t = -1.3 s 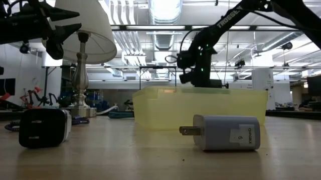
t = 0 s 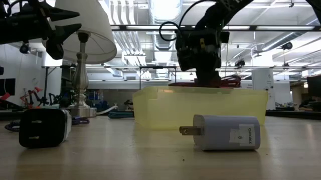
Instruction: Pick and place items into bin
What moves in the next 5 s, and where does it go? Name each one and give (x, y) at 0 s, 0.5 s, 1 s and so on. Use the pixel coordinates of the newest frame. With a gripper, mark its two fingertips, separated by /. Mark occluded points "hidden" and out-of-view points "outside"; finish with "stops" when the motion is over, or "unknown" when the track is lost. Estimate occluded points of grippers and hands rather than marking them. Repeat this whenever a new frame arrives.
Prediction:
robot's left gripper: (81, 24)/(79, 16) (81, 24)/(79, 16) (81, 24)/(78, 16) (84, 30)/(82, 22) (90, 16)/(89, 8) outside (163, 10)/(166, 5) outside (191, 31)/(195, 27) (174, 64)/(178, 64) (153, 87)/(159, 87)
robot's right gripper: (201, 87)/(201, 88) (192, 77)/(194, 84) (175, 13)/(174, 17) (200, 9)/(200, 11) (211, 25)/(211, 27) (212, 28)/(212, 31) (212, 29)/(212, 31) (212, 33)/(212, 35) (212, 35)/(212, 37) (212, 35)/(212, 37) (213, 40)/(213, 42)

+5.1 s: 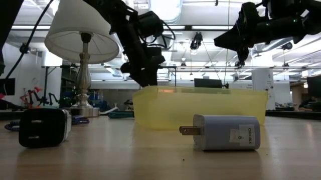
green coiled cable: (126, 114) (126, 114) (126, 114) (126, 114) (125, 115) (125, 115) (140, 98) (171, 65) (184, 52) (179, 64) hidden
robot's left gripper: (150, 88)/(157, 88) (147, 92)/(156, 90) (146, 102)/(154, 101) (145, 106)/(150, 107) (144, 117)/(149, 118) (147, 117)/(148, 117) (159, 103)/(159, 103) (190, 47)/(190, 47) (195, 47)/(196, 47) (193, 56)/(195, 53) (195, 52)/(198, 47)

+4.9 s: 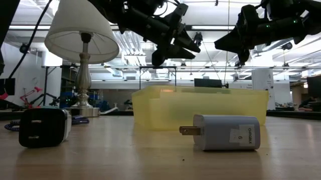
dark blue coiled cable: (47, 123) (47, 123) (47, 123) (47, 123) (47, 123) (46, 123) (51, 120) (64, 112) (73, 111) (93, 96) (134, 68)
robot's left gripper: (195, 52)/(198, 47) (197, 50)/(199, 44) (183, 53)/(185, 45) (134, 77)/(139, 71) (80, 104)/(87, 102) (74, 122)/(82, 120) (75, 124)/(83, 122) (92, 113)/(100, 110) (98, 111)/(105, 107) (108, 94)/(114, 88) (149, 51)/(154, 43)

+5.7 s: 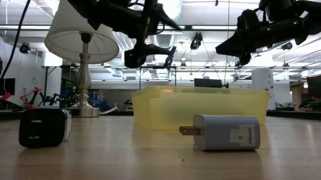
dark blue coiled cable: (170, 58) (173, 53) (166, 58) (160, 63) (161, 62) (161, 61) (163, 61) (164, 62) (173, 64) (181, 66) hidden
robot's left gripper: (174, 48)/(179, 27) (177, 42)/(181, 19) (165, 53)/(166, 41) (166, 53)/(169, 44) (167, 52)/(170, 42) (167, 51)/(171, 41) (168, 50)/(172, 39) (168, 50)/(172, 39) (165, 51)/(168, 41) stops
robot's right gripper: (215, 50)/(215, 52) (215, 50)/(215, 52) (213, 39)/(213, 41) (205, 28)/(204, 39) (181, 23)/(180, 38) (169, 27)/(169, 41) (169, 36)/(170, 46) (171, 41)/(171, 42) (182, 52)/(182, 52) (184, 47)/(184, 51) (184, 43)/(185, 56)

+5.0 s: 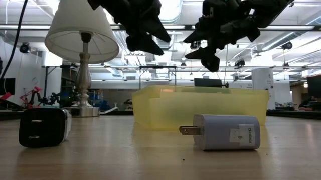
black wall charger: (45, 128) (45, 128) (45, 128) (45, 128) (46, 128) (49, 117) (43, 67) hidden hidden hidden hidden
robot's left gripper: (164, 51)/(169, 38) (148, 45)/(148, 16) (102, 33)/outside (81, 86)/(5, 73) (90, 129)/(18, 132) (83, 129)/(36, 132) (60, 98)/(35, 95) outside outside outside outside
robot's right gripper: (184, 43)/(185, 56) (185, 46)/(186, 59) (185, 46)/(186, 59) (185, 47)/(186, 59) (185, 47)/(186, 59) (186, 47)/(187, 60) (185, 48)/(187, 60) (185, 48)/(187, 61) (185, 49)/(187, 62) stops

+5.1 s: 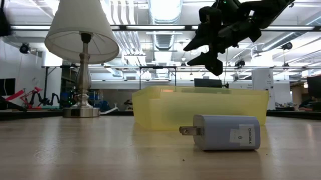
lavender wall charger: (224, 132) (224, 132) (224, 132) (224, 132) (227, 134) (200, 74) (166, 12) (156, 2) (152, 4) (149, 6) (148, 8)
robot's left gripper: outside (89, 18)/outside (88, 24)/outside (85, 22)/outside (83, 22)/outside (84, 21)/outside (101, 2)/outside (117, 5)/outside (137, 20)/outside (144, 21)/outside (144, 10)/outside
robot's right gripper: (184, 51)/(186, 63) (194, 0)/(187, 19) outside/(208, 15) (236, 51)/(204, 84) (239, 143)/(211, 142) (230, 100)/(214, 107) outside/(161, 10) (153, 6)/(156, 11) (152, 9)/(155, 13) (152, 10)/(155, 14) (152, 5)/(155, 12)

